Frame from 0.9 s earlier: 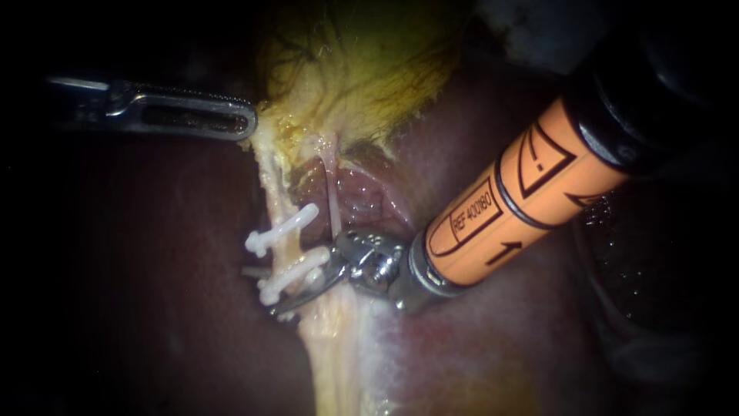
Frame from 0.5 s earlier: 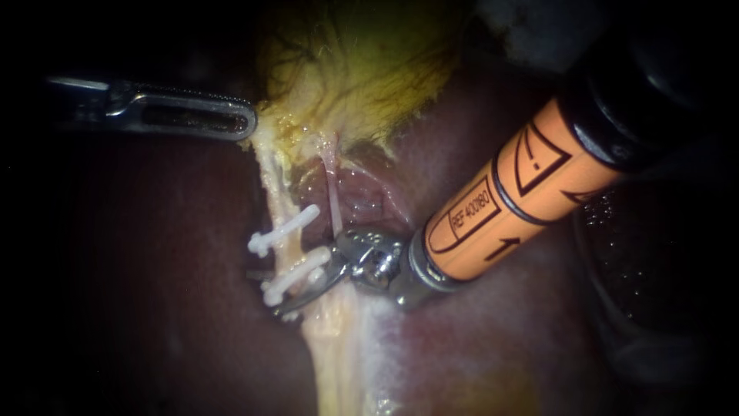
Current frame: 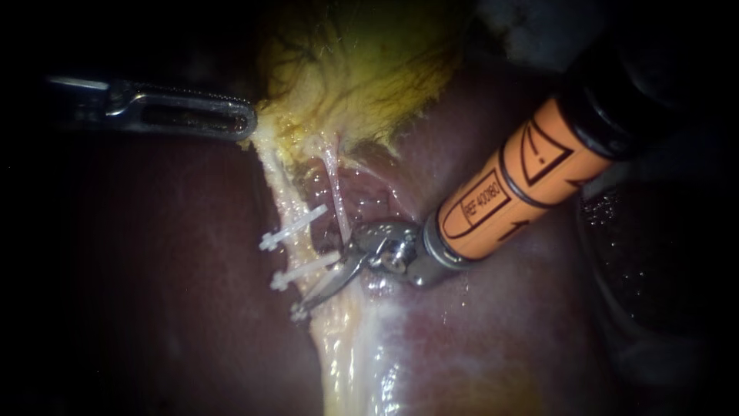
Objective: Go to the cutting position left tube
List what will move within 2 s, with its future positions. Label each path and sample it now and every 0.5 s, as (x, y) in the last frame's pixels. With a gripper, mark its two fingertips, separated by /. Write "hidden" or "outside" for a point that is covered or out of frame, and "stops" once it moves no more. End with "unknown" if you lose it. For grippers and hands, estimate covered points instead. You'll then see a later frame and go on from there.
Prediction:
right gripper: (292, 317)/(281, 277) (306, 272)/(300, 245) (279, 281)/(272, 249) (263, 288)/(247, 252) (264, 294)/(230, 254)

